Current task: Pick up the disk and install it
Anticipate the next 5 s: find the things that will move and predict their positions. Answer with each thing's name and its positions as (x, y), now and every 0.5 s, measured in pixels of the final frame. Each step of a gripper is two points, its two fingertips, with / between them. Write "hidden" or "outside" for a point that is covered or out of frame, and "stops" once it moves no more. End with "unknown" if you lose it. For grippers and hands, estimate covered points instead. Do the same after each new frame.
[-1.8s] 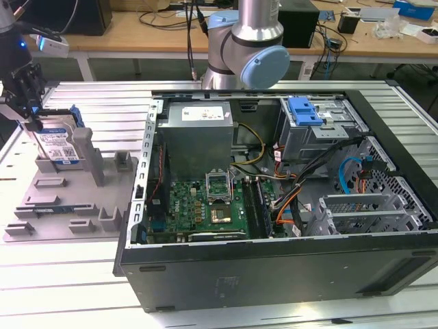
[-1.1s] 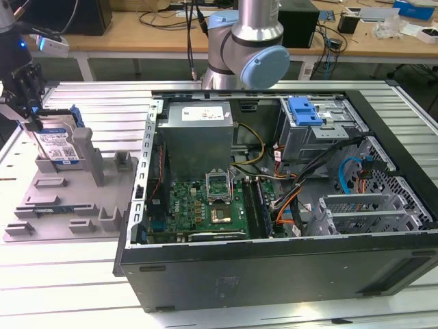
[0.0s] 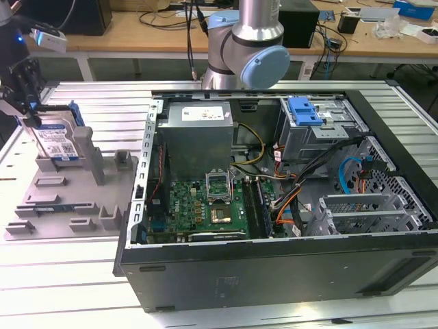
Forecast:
hard disk in blue caddy: (56, 136) (54, 132) (52, 128) (50, 123) (48, 119) (45, 114) (41, 103) (38, 95) (36, 87) (32, 77) (29, 67)
gripper: (39, 118)/(34, 127) (38, 115)/(33, 124) (35, 109)/(29, 117) (32, 103)/(26, 111) (29, 97)/(22, 106) (25, 90)/(18, 98) (20, 81)/(13, 89) (16, 72)/(9, 80) (11, 61)/(4, 69) (6, 50)/outside (2, 39)/outside

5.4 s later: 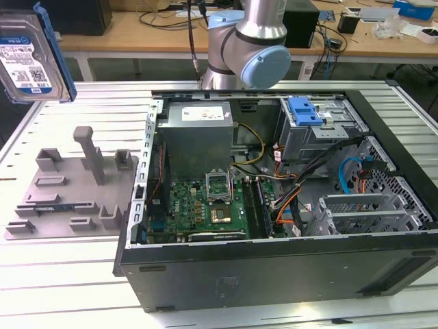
hard disk in blue caddy: (26, 58) (25, 55) (24, 53) (23, 51) (27, 49) (38, 49) (45, 49) (58, 51) (70, 53) (91, 55) (110, 58)
gripper: outside outside outside outside (0, 21)/outside (13, 20)/(4, 27) (22, 20)/(14, 28) (33, 22)/(25, 29) (44, 23)/(37, 31) (67, 26)/(61, 34) (90, 28)/(85, 36)

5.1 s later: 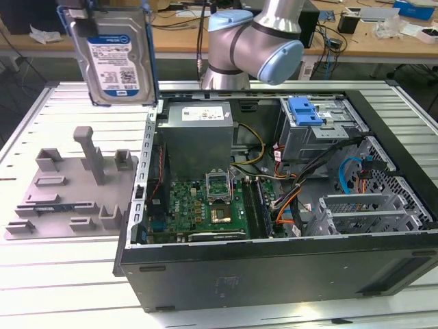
hard disk in blue caddy: (114, 59) (128, 61) (152, 65) (169, 69) (186, 73) (204, 77) (230, 83) (255, 89) (281, 95) (307, 101) (323, 106)
gripper: (94, 29)/(89, 36) (110, 31)/(106, 39) (131, 35)/(128, 43) (152, 39)/(150, 48) (167, 42)/(165, 52) (184, 46)/(184, 56) (197, 48)/(198, 58) (226, 53)/(228, 64) (262, 60)/(267, 71) (290, 66)/(297, 79) (316, 73)/(324, 86)

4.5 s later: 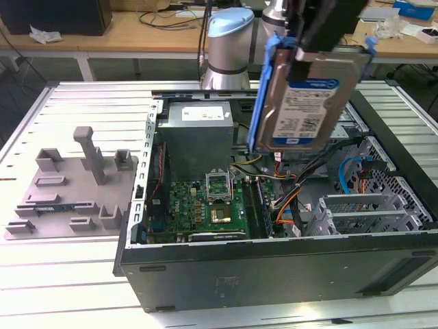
hard disk in blue caddy: (307, 101) (323, 106) (335, 110) (335, 110) (336, 111) (338, 112) (342, 116) (346, 120) (351, 123) (355, 127) (360, 130)
gripper: (290, 66)/(297, 79) (316, 73)/(324, 86) (318, 74)/(327, 87) (319, 74)/(327, 87) (319, 74)/(327, 87) (322, 78)/(330, 92) (327, 84)/(336, 99) (331, 87)/(340, 103) (333, 89)/(342, 104) (338, 90)/(348, 106) (345, 92)/(355, 109)

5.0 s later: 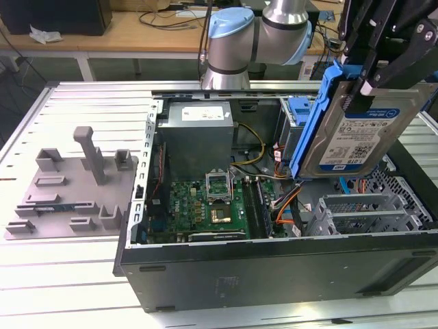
hard disk in blue caddy: (360, 130) (367, 132) (375, 134) (382, 135) (385, 136) (387, 138) (390, 139) (393, 140) (396, 142) (399, 144) (402, 146)
gripper: (345, 92)/(355, 109) (353, 95)/(363, 111) (361, 96)/(372, 113) (368, 98)/(379, 114) (371, 99)/(382, 115) (372, 99)/(383, 116) (374, 103)/(385, 119) (379, 103)/(390, 119) (381, 105)/(393, 121) (384, 106)/(395, 122) (388, 109)/(400, 125)

